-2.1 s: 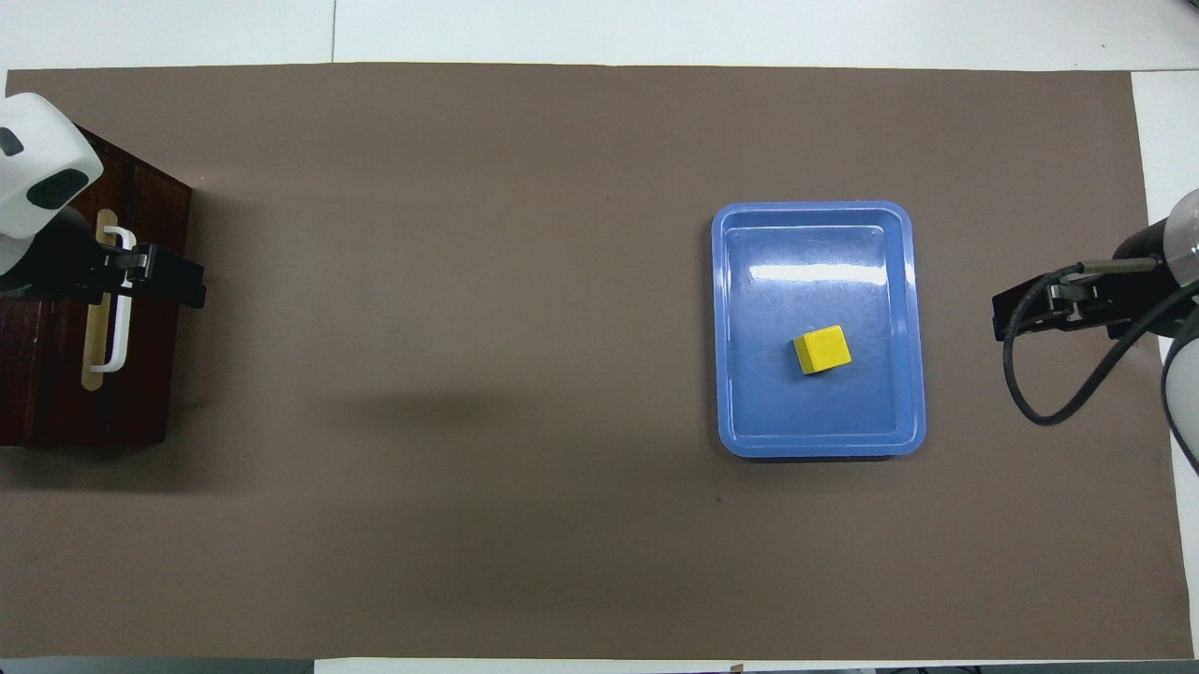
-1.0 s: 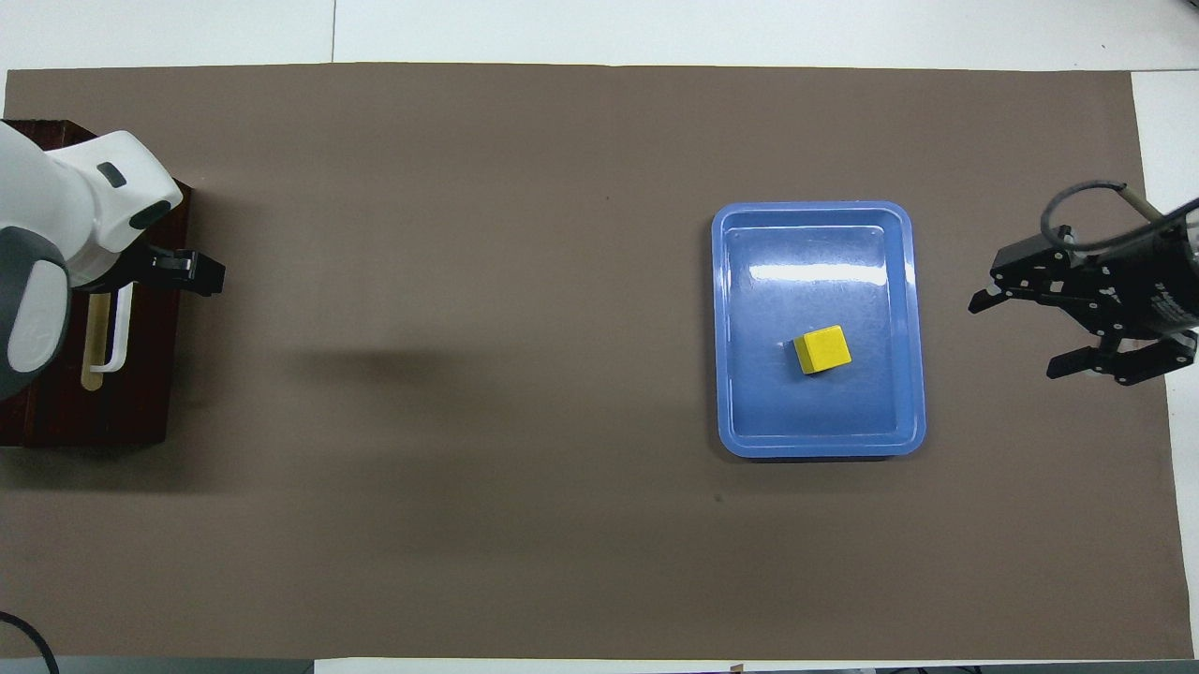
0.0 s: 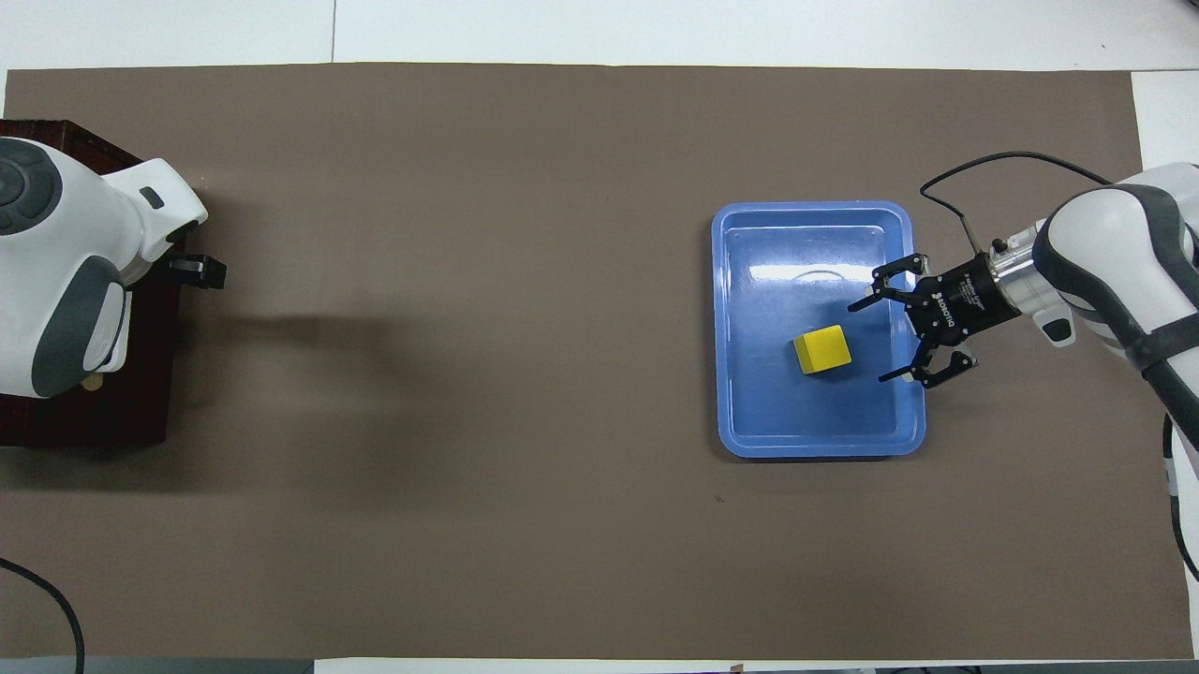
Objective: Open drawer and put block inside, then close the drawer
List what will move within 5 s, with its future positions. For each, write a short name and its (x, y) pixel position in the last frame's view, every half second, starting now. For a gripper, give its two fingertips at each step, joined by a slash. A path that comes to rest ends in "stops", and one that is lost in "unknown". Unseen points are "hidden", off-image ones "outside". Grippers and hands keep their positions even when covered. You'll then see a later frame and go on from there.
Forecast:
yellow block: (822, 350) (822, 350) (822, 350) (822, 350) (822, 350) (822, 354) (798, 340) (699, 277) (568, 262) (506, 280) (494, 283)
wooden drawer with white handle: (79, 292) (79, 292) (79, 292) (104, 290) (131, 290) stops
robot's left gripper: (201, 276)/(115, 264) (199, 282)/(113, 270) (207, 286)/(123, 273) (269, 288)/(190, 267) (308, 294)/(232, 271) (305, 280)/(223, 256) (314, 246)/(224, 256) (358, 238)/(292, 300) (379, 225)/(362, 312) (444, 252)/(439, 339) (474, 252)/(470, 335)
robot's right gripper: (878, 376)/(849, 312) (875, 365)/(848, 302) (861, 364)/(834, 301) (855, 377)/(827, 315) (854, 380)/(826, 319) (845, 373)/(824, 330) (838, 357)/(821, 321) (751, 289)/(736, 244) (572, 288)/(566, 238) (506, 312)/(502, 262) (508, 310)/(504, 260)

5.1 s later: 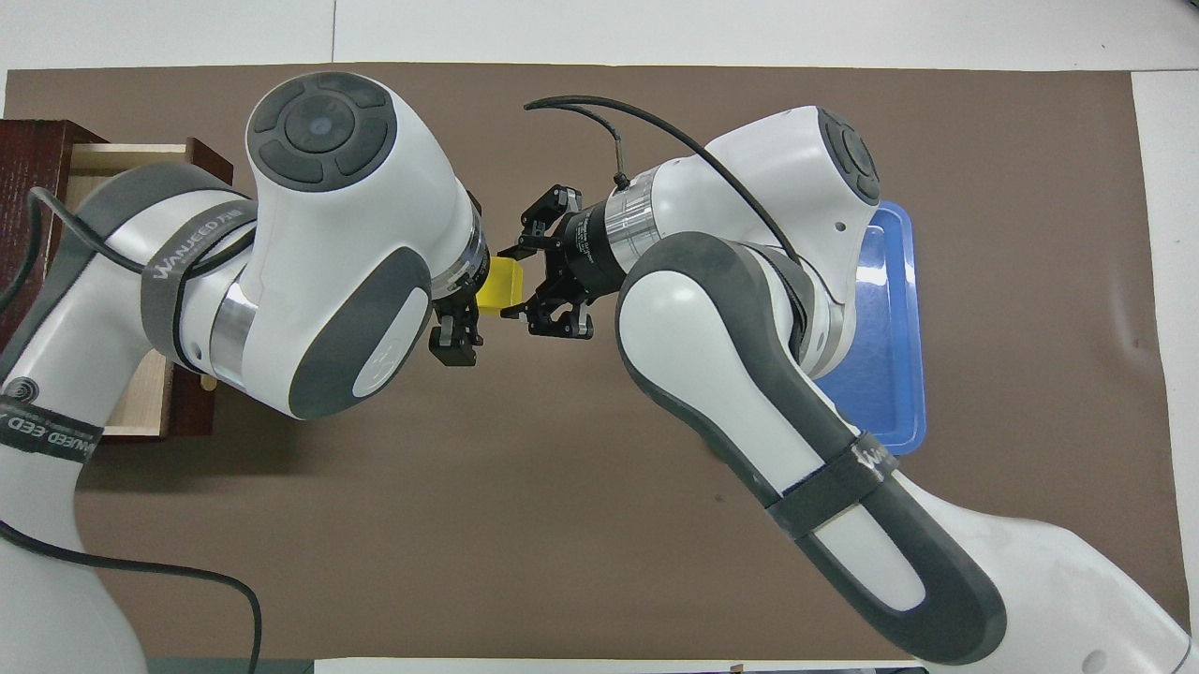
yellow block: (495, 283) (495, 288) (494, 289) (460, 284) (318, 250) (140, 231) (124, 257) (144, 289) (152, 300) stops
robot's left gripper: (476, 252)/(472, 335) (481, 262)/(479, 316) (481, 263)/(480, 312) (466, 264)/(465, 313) (303, 220)/(302, 269) (124, 197)/(112, 247) (106, 223)/(96, 269) (137, 267)/(131, 312) (148, 276)/(144, 320) (145, 257)/(137, 327) (211, 226)/(194, 314)
robot's right gripper: (508, 310)/(504, 260) (507, 314)/(503, 265) (508, 314)/(504, 265) (530, 318)/(526, 234) (705, 271)/(694, 186) (870, 297)/(810, 231) (1019, 314)/(927, 298) (1087, 338)/(987, 350) (1120, 317)/(1018, 326) (1117, 310)/(1017, 317) (1114, 311)/(1013, 314)

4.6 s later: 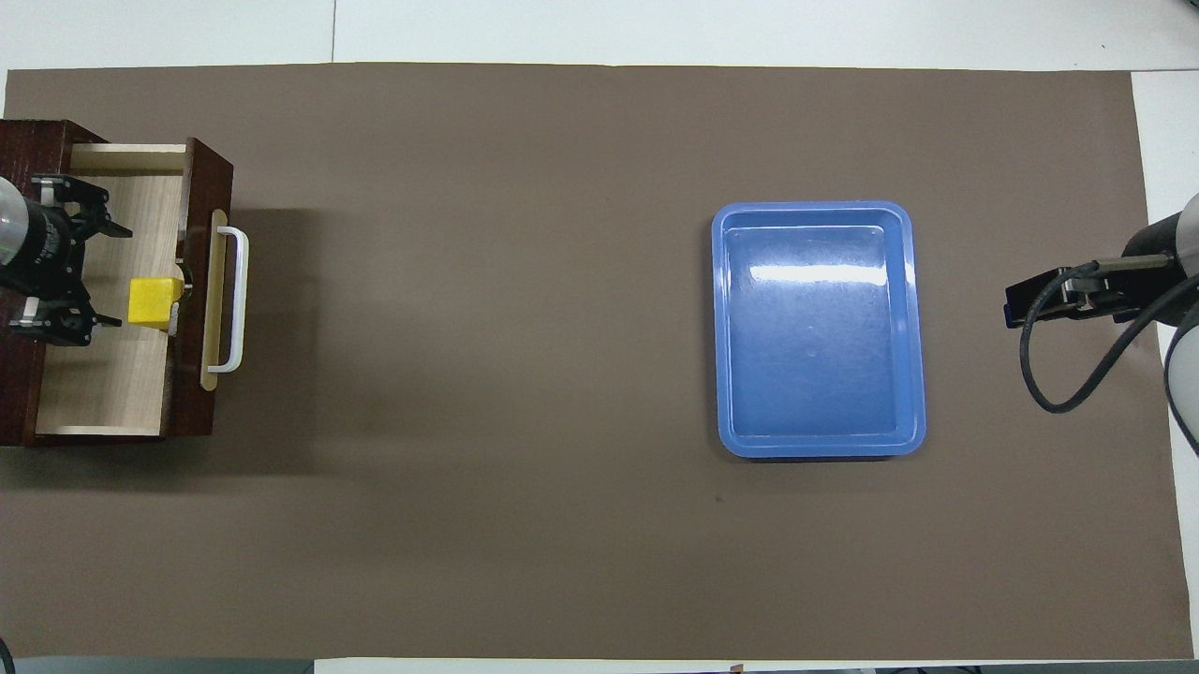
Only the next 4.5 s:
wooden drawer with white handle: (135, 290) (135, 290) (130, 291) (113, 292) (85, 292) stops
robot's left gripper: (120, 234)/(111, 317) (253, 245)/(235, 330) (252, 258)/(233, 333) (197, 252)/(172, 326) (95, 241)/(64, 316) (79, 217)/(43, 294) (156, 206)/(91, 277) (193, 283)/(94, 304) (210, 294)/(111, 302) (226, 301)/(129, 303)

